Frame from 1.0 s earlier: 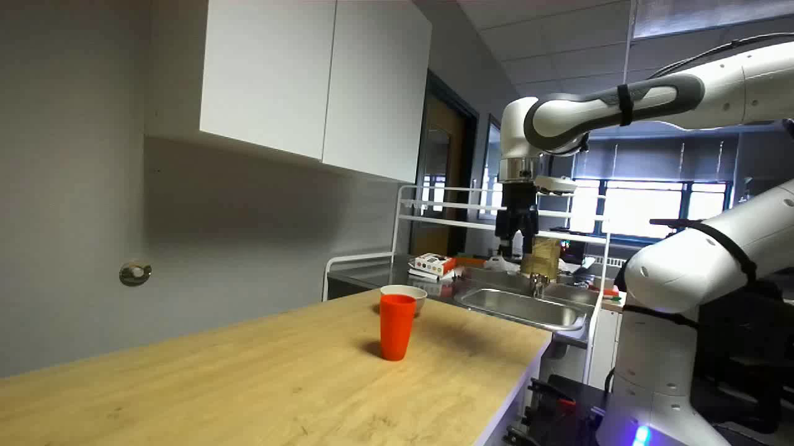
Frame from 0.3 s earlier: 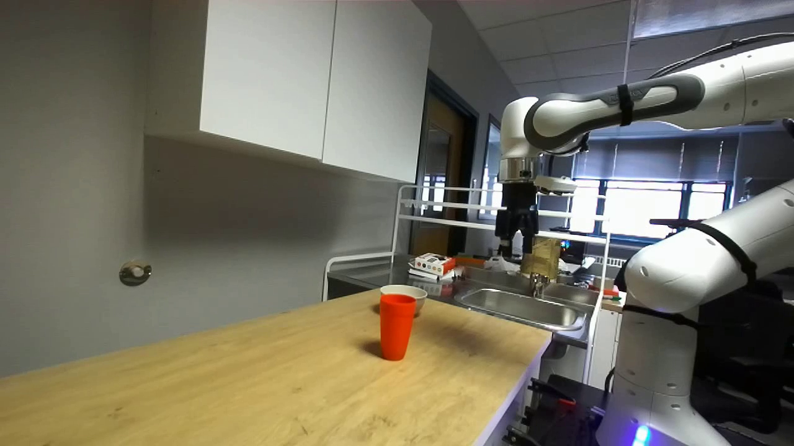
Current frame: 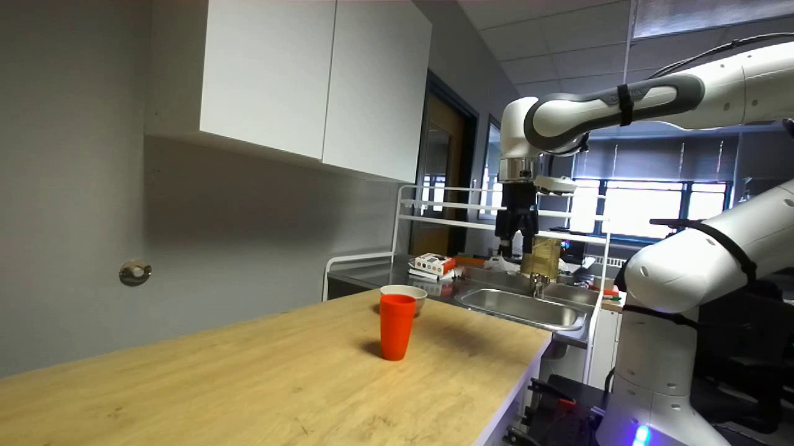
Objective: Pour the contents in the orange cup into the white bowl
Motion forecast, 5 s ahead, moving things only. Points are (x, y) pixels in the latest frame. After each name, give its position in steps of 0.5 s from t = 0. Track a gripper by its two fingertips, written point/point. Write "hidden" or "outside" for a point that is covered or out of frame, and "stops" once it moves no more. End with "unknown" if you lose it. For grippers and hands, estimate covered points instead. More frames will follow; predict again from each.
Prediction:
orange cup: (396, 326) (396, 326) (396, 326) (396, 326) (396, 326) (395, 326) (389, 323) (382, 321) (378, 304) (377, 279) (375, 255)
gripper: (526, 252)/(507, 255) (517, 255)/(499, 258) (481, 262)/(464, 267) (441, 267)/(427, 274) (409, 279)/(394, 287) (390, 297)/(373, 304) (381, 315)/(369, 320) (376, 315)/(374, 316) (371, 287)/(371, 288) (373, 250)/(373, 250) (374, 247)/(374, 247)

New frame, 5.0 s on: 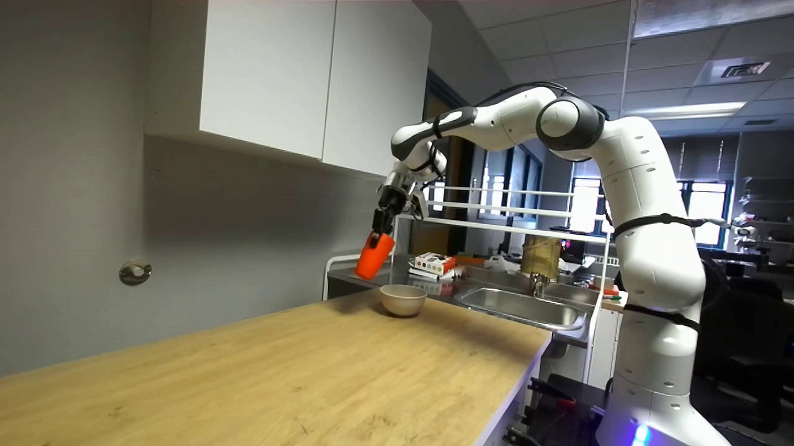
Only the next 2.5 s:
orange cup: (375, 255) (375, 262) (374, 270) (376, 272) (380, 266) (379, 266)
gripper: (374, 247)/(374, 247) (376, 252)/(376, 251) (375, 262)/(375, 261) (380, 262)/(380, 261) (386, 255)/(386, 254) (385, 257)/(386, 255)

